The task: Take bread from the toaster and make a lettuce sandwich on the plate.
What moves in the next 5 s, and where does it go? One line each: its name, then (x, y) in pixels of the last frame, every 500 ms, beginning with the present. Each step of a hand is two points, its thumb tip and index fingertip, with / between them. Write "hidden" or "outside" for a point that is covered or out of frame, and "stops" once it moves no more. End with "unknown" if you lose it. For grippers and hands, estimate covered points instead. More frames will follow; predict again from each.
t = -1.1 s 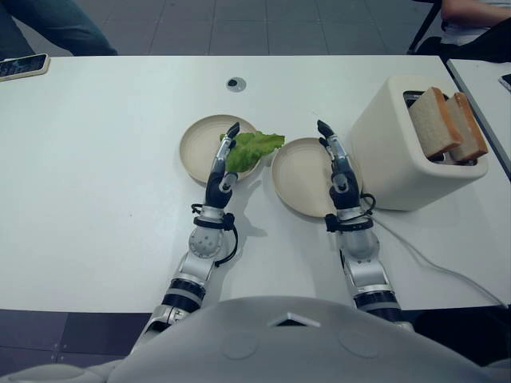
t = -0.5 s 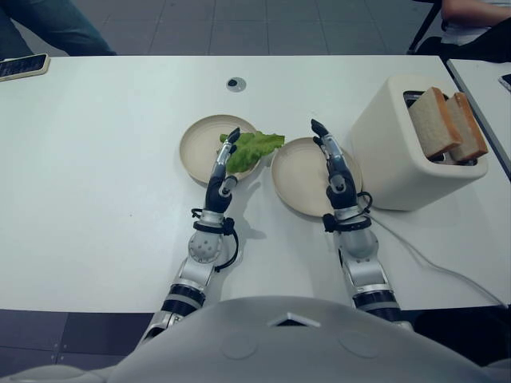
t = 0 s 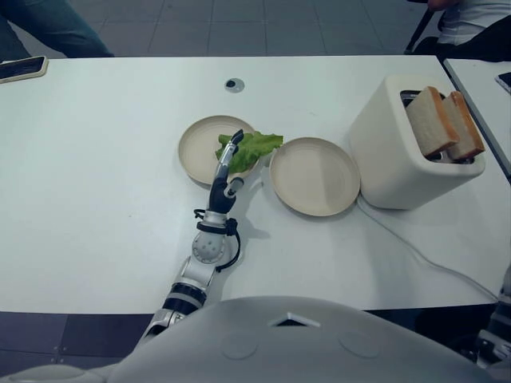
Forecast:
white bread slice: (461, 127) (468, 114) (428, 105) (338, 130) (299, 177) (299, 179) (298, 180) (298, 180) (298, 180) (298, 180) (296, 173)
white bread slice: (430, 124) (440, 126) (453, 129) (455, 129) (455, 129) (455, 129) (457, 129) (462, 130) (469, 120) (326, 132) (296, 158)
green lettuce leaf: (248, 150) (248, 150) (249, 150) (249, 150) (248, 149) (257, 138) (271, 143) (292, 172) (301, 184) (301, 185) (297, 185)
round beige plate: (315, 176) (316, 176) (317, 176) (312, 178) (301, 184) (301, 184) (300, 184) (299, 184) (299, 184) (299, 184) (296, 177)
cream toaster: (413, 144) (420, 145) (429, 147) (430, 147) (430, 147) (430, 147) (431, 147) (433, 147) stops
left robot hand: (229, 192)/(241, 130) (231, 193)/(244, 129) (228, 194)/(240, 128) (231, 186)/(235, 127) (248, 168)/(234, 127) (246, 156)/(239, 127) (255, 159)/(252, 131) (280, 185)/(276, 141) (285, 193)/(276, 141) (265, 184)/(247, 105) (295, 228)/(302, 187)
right robot hand: outside (471, 136)/(509, 114) (450, 111)/(469, 103) (374, 129)/(390, 112) (331, 180)/(330, 147) (341, 167)/(346, 125) (371, 160)/(386, 115) (431, 161)/(460, 122) (481, 130)/(508, 119) (350, 127)/(372, 115) (313, 154)/(323, 141)

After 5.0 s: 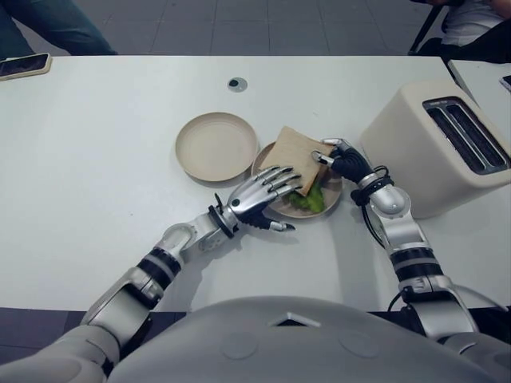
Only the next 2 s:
white bread slice: (296, 173) (298, 168) (298, 170) (290, 134) (290, 134)
white bread slice: (296, 158) (301, 155) (298, 156) (288, 119) (288, 119)
green lettuce leaf: (297, 185) (298, 182) (298, 182) (293, 139) (293, 139)
round beige plate: (217, 147) (216, 147) (216, 148) (199, 136) (196, 134)
round beige plate: (296, 177) (299, 173) (299, 172) (291, 131) (291, 131)
left robot hand: (295, 228)/(302, 187) (283, 208)/(290, 189) (273, 253)/(282, 242) (271, 168)/(274, 158) (225, 189)/(239, 124)
right robot hand: (313, 154)/(323, 141) (350, 139)/(345, 123) (337, 281)/(325, 269) (298, 183)/(296, 172) (352, 178)/(331, 118)

